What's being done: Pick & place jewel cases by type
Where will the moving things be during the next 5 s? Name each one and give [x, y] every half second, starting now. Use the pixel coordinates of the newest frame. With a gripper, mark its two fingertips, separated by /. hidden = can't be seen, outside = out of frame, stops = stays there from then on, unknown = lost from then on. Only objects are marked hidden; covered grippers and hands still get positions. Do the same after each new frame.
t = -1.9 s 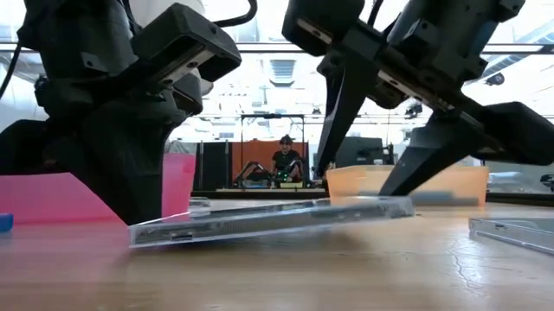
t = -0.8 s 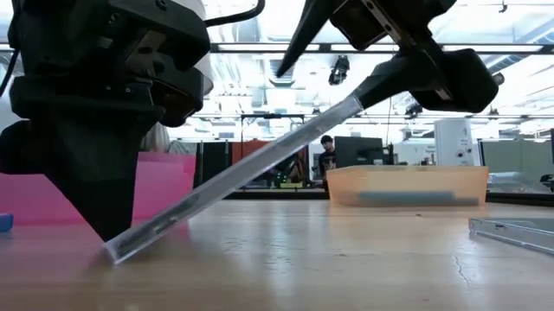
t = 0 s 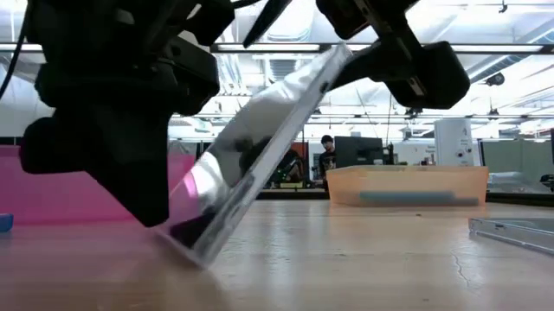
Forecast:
robot's left gripper: [158, 217]/[158, 217] [139, 225]/[139, 225] [140, 214]/[141, 214] [137, 110]/[154, 79] outside outside outside outside outside outside outside
robot's right gripper: [253, 49]/[294, 99] [268, 66]/[295, 98] [281, 74]/[285, 79] [299, 64]/[304, 71] outside outside outside outside outside outside outside

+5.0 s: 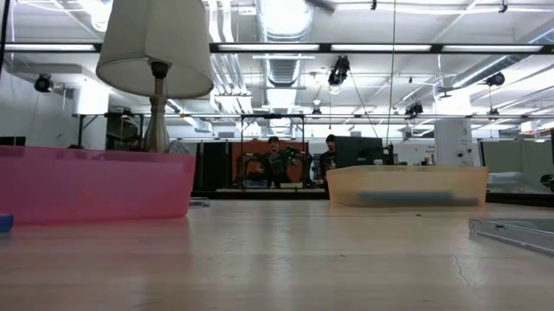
clear jewel case with dark insert: hidden [207, 28] [165, 54] [137, 84] [165, 68] [176, 66] [148, 70] [112, 98] [65, 114] [60, 116] [68, 111]
robot's left gripper: outside outside [129, 1]/outside [115, 41]/[117, 41] [158, 44]/[159, 43] [172, 55]/[173, 55] [123, 42]/[123, 41] [70, 58]/[71, 58] [2, 60]/[2, 59] outside [9, 61]/[9, 60]

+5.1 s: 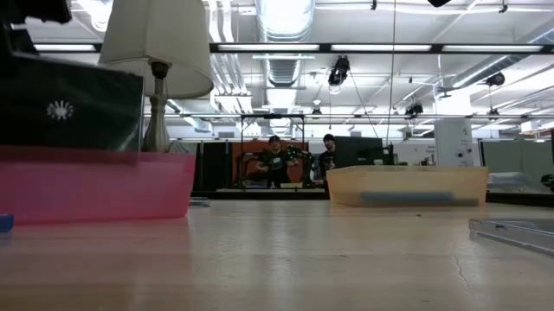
clear jewel case with dark insert: [69, 111] [69, 142] [69, 164] [68, 171] [69, 175] [68, 184] [67, 194] [66, 200] stops
robot's left gripper: [6, 68]/[6, 68] [4, 99]/[4, 99] [6, 146]/[5, 143] [17, 154]/[10, 141] [31, 150]/[12, 127] [64, 117]/[47, 101] [82, 74]/[70, 52] [119, 16]/outside outside outside [298, 9]/outside

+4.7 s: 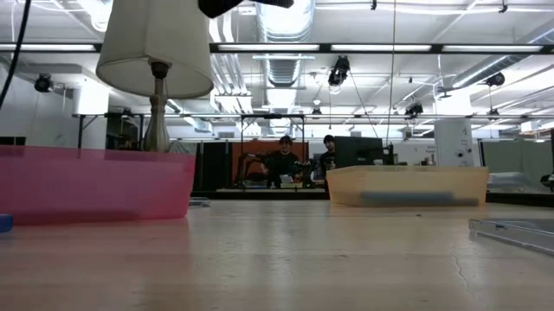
clear jewel case with dark insert: [544, 235] [544, 235] [544, 235] [544, 235] [544, 235] [541, 235] [518, 234] [496, 234] [475, 233] [455, 232] [435, 232]
robot's left gripper: outside [297, 12]/outside [296, 16]/outside [296, 16]/outside [296, 16]/outside [296, 14]/outside [296, 15]/outside [297, 15]/outside [297, 13]/outside [291, 24]/outside [282, 58]/[312, 7]
robot's right gripper: outside outside outside outside outside outside outside outside outside [492, 233]/[492, 233] [474, 177]/[475, 178]

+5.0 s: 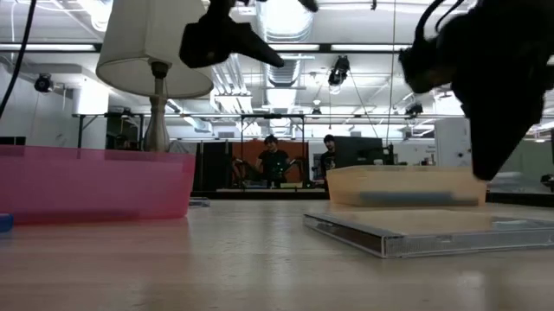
clear jewel case with dark insert: [435, 232] [435, 232] [435, 232] [435, 232] [435, 232] [435, 232] [434, 232] [428, 231] [435, 225] [445, 219] [443, 226]
robot's left gripper: [282, 58]/[312, 7] [283, 86]/[317, 35] [277, 100]/[310, 54] [276, 152]/[317, 102] [310, 191]/[350, 131] [293, 229]/[342, 168] [292, 230]/[341, 170] [307, 220]/[350, 164] [331, 196]/[369, 140] [344, 177]/[381, 119] [320, 208]/[367, 151]
robot's right gripper: [474, 177]/[475, 178] [487, 105]/[502, 122] [505, 129]/[523, 145] [544, 178]/[545, 178] [550, 195]/[550, 195] [544, 214]/[544, 214] [543, 237]/[543, 237] [532, 234]/[532, 234] stops

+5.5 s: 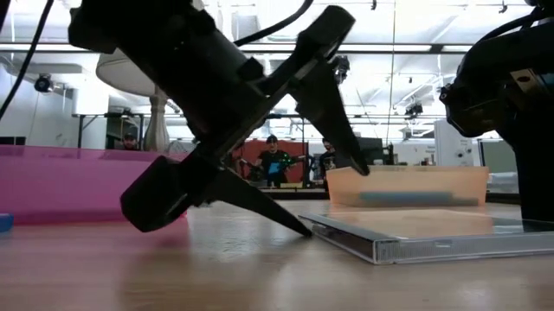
clear jewel case with dark insert: [438, 234] [461, 235] [461, 232] [463, 216] [474, 175] [482, 158] [468, 239] [449, 235] stops
robot's left gripper: [312, 235]/[362, 179] [348, 225]/[397, 169] [350, 204]/[397, 149] [375, 190]/[427, 125] [435, 106]/[472, 31] [426, 126]/[467, 51] [361, 203]/[417, 142] [326, 202]/[381, 145] [290, 211]/[352, 155] [298, 234]/[351, 180] [317, 231]/[363, 180]
robot's right gripper: [535, 235]/[535, 235] [542, 237]/[542, 237] [540, 237]/[540, 237] [542, 238]/[542, 238] [544, 238]/[544, 238] [544, 238]/[544, 238] [543, 238]/[543, 238] [539, 233]/[539, 233] outside outside outside

